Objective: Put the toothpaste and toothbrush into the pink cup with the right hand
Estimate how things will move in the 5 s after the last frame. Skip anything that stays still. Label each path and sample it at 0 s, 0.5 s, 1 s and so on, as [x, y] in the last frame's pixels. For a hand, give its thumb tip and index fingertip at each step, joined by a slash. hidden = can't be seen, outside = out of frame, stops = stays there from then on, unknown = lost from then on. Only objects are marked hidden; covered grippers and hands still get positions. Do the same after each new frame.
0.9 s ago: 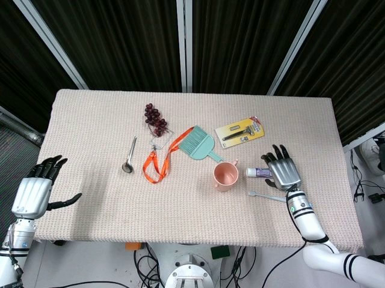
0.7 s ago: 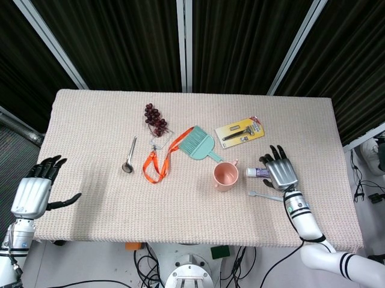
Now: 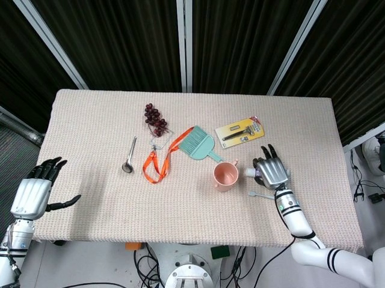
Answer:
purple toothpaste tube with white cap: [266, 173] [265, 164] [236, 158] [218, 162] [218, 169] [218, 171] stops
left robot hand: [81, 196]/[66, 161] [76, 196]/[61, 160] [72, 197]/[57, 161] stops
right robot hand: [255, 178]/[254, 166] [255, 166]/[257, 154] [230, 160]/[236, 149] [215, 164]/[220, 154] [215, 170]/[218, 160] [215, 174]/[219, 162] [216, 174]/[220, 161] [222, 174]/[223, 157] [240, 177]/[243, 152] [269, 190]/[272, 173] [271, 196]/[274, 184]

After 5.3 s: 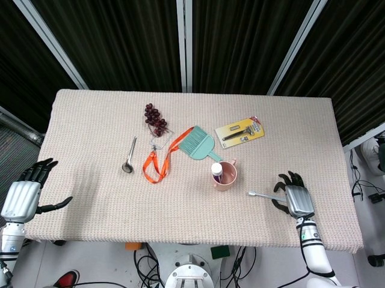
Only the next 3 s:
pale blue toothbrush: [274, 198] [274, 198] [275, 196] [279, 185] [262, 164] [232, 156] [222, 158]
right robot hand: [272, 200]/[275, 191] [271, 200]/[274, 193] [272, 198]/[275, 193] [277, 187]/[280, 183] [259, 166]/[263, 161] [230, 159]/[233, 153] [221, 161]/[224, 156]

